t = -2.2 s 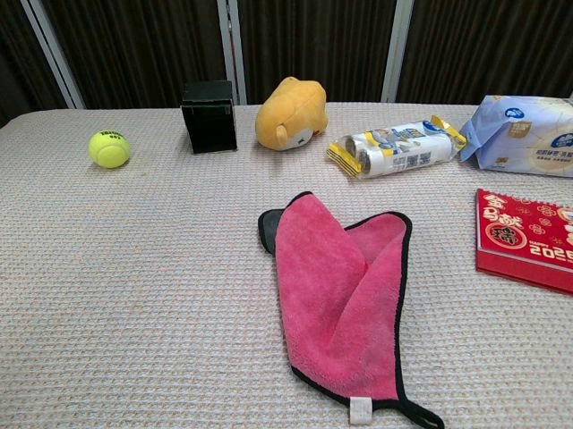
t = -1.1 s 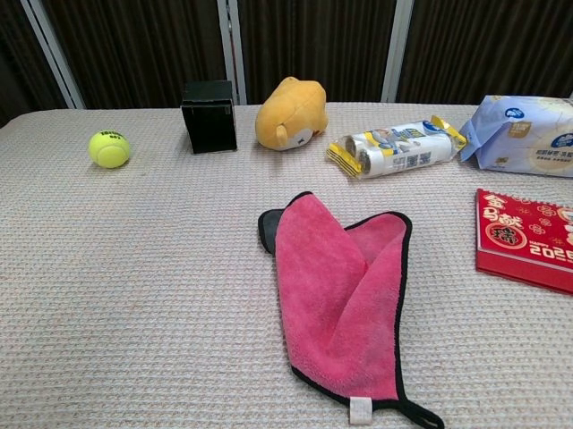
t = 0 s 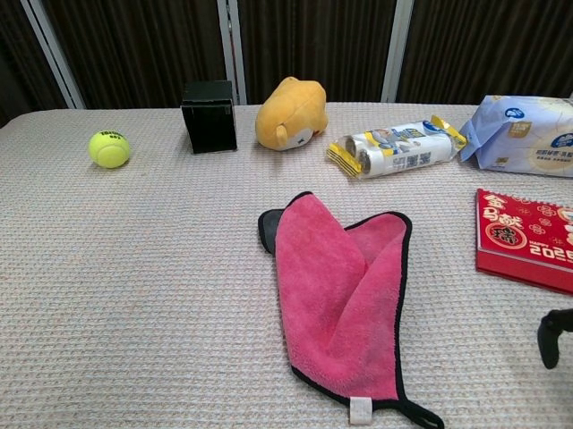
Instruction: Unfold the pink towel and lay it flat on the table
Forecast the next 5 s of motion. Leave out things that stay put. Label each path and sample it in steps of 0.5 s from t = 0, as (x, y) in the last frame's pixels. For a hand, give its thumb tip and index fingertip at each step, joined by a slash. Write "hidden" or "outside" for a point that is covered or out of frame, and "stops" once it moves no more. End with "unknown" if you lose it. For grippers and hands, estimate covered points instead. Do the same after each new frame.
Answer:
pink and grey towel: (340, 299) (340, 299) (340, 299) (340, 299) (340, 299) (340, 299) (339, 298) (339, 297) (337, 288) (332, 270) (333, 220)
right robot hand: (571, 415)/(550, 366) (533, 427)/(494, 382) (497, 427)/(461, 399) (464, 427)/(432, 418) (447, 427)/(415, 404) (432, 427)/(407, 403) (423, 422)/(414, 407) (421, 402)/(416, 394) (408, 343)/(404, 335) (377, 245)/(373, 238) (342, 109)/(339, 102)

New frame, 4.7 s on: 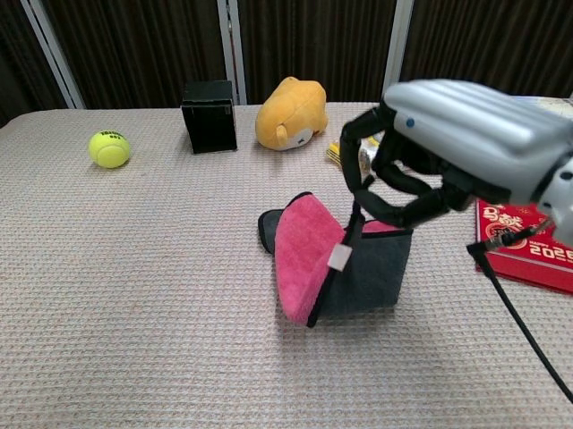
pink and grey towel: (333, 256) (333, 195) (315, 131) (322, 132) (324, 132) (323, 132) (322, 136) (320, 138) stops
left robot hand: outside outside outside outside outside (122, 185)/(124, 77) (190, 180)/(180, 77) (222, 179)/(209, 79) (251, 186)/(237, 90) (279, 192)/(265, 99) (292, 191)/(278, 100)
right robot hand: (359, 194)/(355, 188) (331, 52)/(329, 45) outside outside outside outside outside outside outside outside outside

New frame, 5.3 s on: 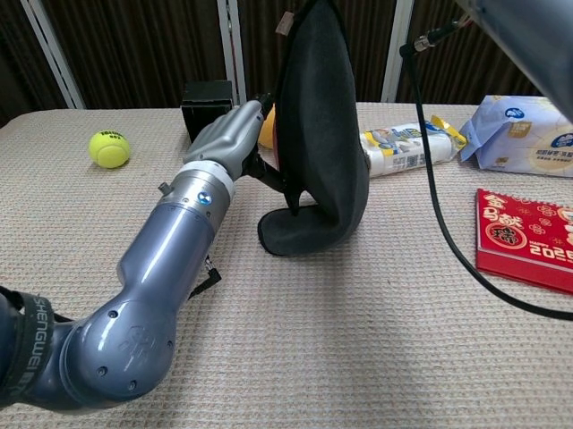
pink and grey towel: (320, 143) (316, 145) (312, 143) (317, 144) (317, 143) (320, 142) (321, 140) (325, 136) (331, 126) (332, 112) (337, 97)
left robot hand: (294, 189)/(279, 100) (253, 192)/(243, 104) (239, 182)/(233, 122) (252, 176)/(250, 148) (258, 176)/(257, 152) (257, 174)/(256, 149) (249, 162)/(248, 140) (238, 133)/(239, 111) (224, 92)/(230, 68) (225, 45)/(230, 26) (237, 11)/(242, 0)

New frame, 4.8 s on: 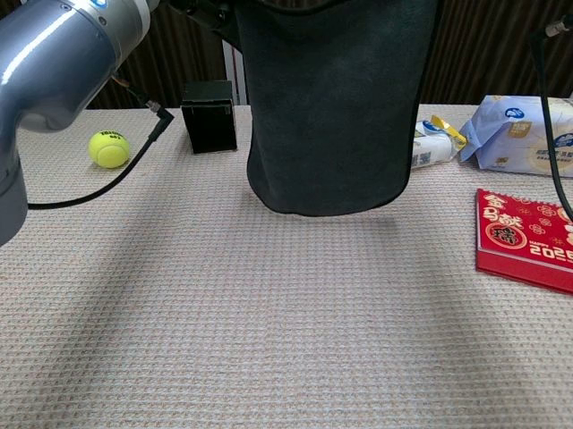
pink and grey towel: (333, 103) (342, 89) (363, 92) (376, 93) (376, 116) (365, 149) (358, 188) (354, 225) (347, 253) (340, 261) (340, 261)
left robot hand: (227, 16)/(232, 0) (253, 4)/(257, 0) (270, 18)/(272, 0) (283, 23)/(283, 7) (268, 86)/(272, 61) (247, 121)/(255, 94) (237, 168)/(248, 140) (233, 222)/(251, 189) (230, 279)/(260, 222) (213, 295)/(252, 200) (143, 259)/(174, 137)
right robot hand: outside outside outside outside outside (549, 35)/(546, 29) (546, 100)/(545, 92) (555, 157)/(551, 150) (571, 199)/(552, 169) (571, 205)/(536, 139) (567, 200)/(526, 130)

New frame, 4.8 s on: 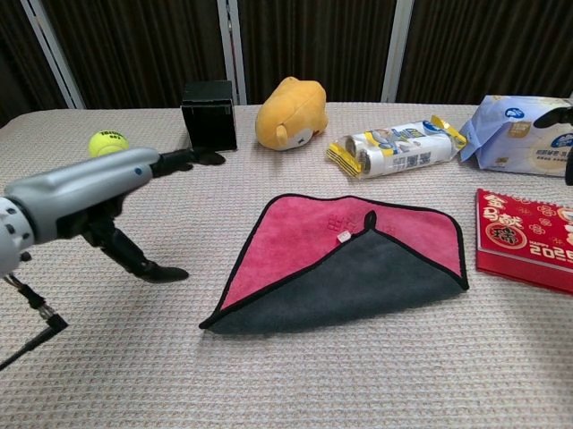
left robot hand: (186, 274)/(223, 160) (78, 235)/(101, 104) outside outside outside outside outside outside outside outside outside
right robot hand: (571, 197)/(535, 124) (557, 205)/(513, 138) (481, 192)/(460, 173) (414, 211)/(408, 205) (391, 231)/(379, 217) (391, 237)/(374, 213) (405, 241)/(389, 219) (407, 249)/(394, 234) (395, 256)/(385, 243) (395, 253)/(389, 245) (397, 252)/(392, 245)

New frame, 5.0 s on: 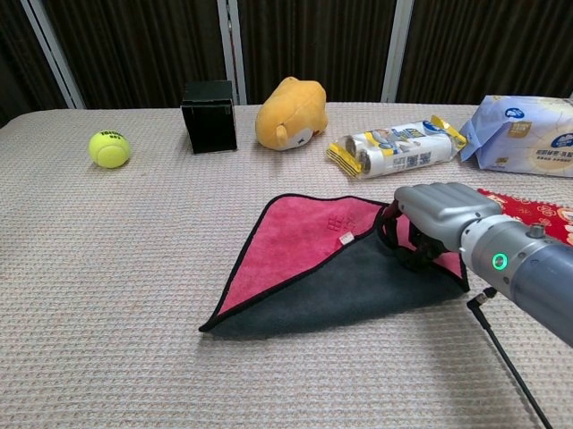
pink and grey towel: (339, 263) (340, 263) (341, 264) (343, 268) (344, 273) (345, 284) (350, 295) (353, 300) stops
right robot hand: (397, 252)/(392, 245) (400, 252)/(395, 245) (417, 255)/(412, 249) (435, 283)/(429, 277) (450, 313)/(442, 306) (471, 334)/(463, 329) (494, 357)/(485, 350) (509, 379)/(450, 303) (535, 315)/(478, 222) (557, 252)/(513, 159) outside

